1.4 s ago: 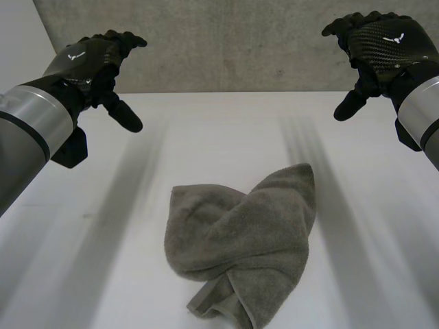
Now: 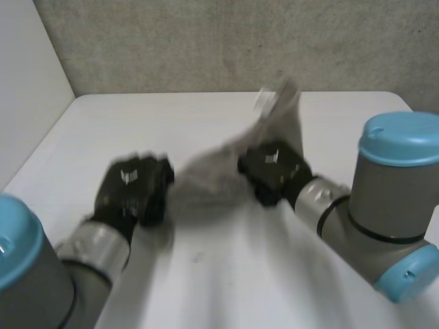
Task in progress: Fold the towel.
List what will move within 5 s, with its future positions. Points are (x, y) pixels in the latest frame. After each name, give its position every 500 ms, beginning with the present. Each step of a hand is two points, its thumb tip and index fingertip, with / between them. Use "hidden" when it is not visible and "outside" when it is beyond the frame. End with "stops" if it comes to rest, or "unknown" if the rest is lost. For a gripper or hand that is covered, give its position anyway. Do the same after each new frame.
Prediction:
gray towel: (232, 168) (224, 194) (217, 221) (210, 237) (208, 211) (207, 185) (207, 175) (209, 175) (212, 172) (219, 167) (225, 162)
left robot hand: (156, 219)/(169, 180) (179, 227)/(194, 185) (201, 235)/(220, 190) (212, 244)/(233, 197) (180, 251)/(199, 208) (147, 259)/(164, 218) (157, 242)/(172, 191) (172, 242)/(184, 191) (157, 230)/(166, 192) (131, 196)/(140, 170) (105, 162)/(113, 147)
right robot hand: (261, 199)/(243, 173) (278, 207)/(253, 176) (294, 215)/(262, 180) (306, 221)/(270, 184) (296, 220)/(268, 190) (287, 218)/(267, 196) (288, 217)/(272, 197) (294, 217)/(278, 195) (306, 201)/(290, 181) (323, 176)/(307, 157) (340, 151)/(325, 134)

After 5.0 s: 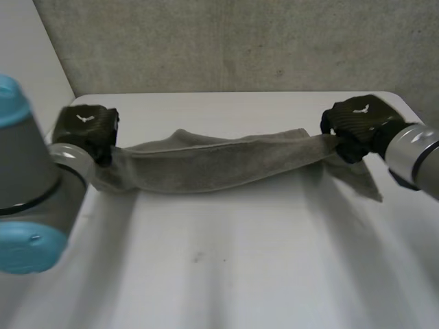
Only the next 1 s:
gray towel: (225, 162) (233, 175) (220, 125)
left robot hand: (105, 162)/(113, 147) (107, 154)/(117, 139) (97, 113)/(105, 97)
right robot hand: (340, 151)/(325, 134) (347, 150)/(331, 135) (348, 119)/(332, 104)

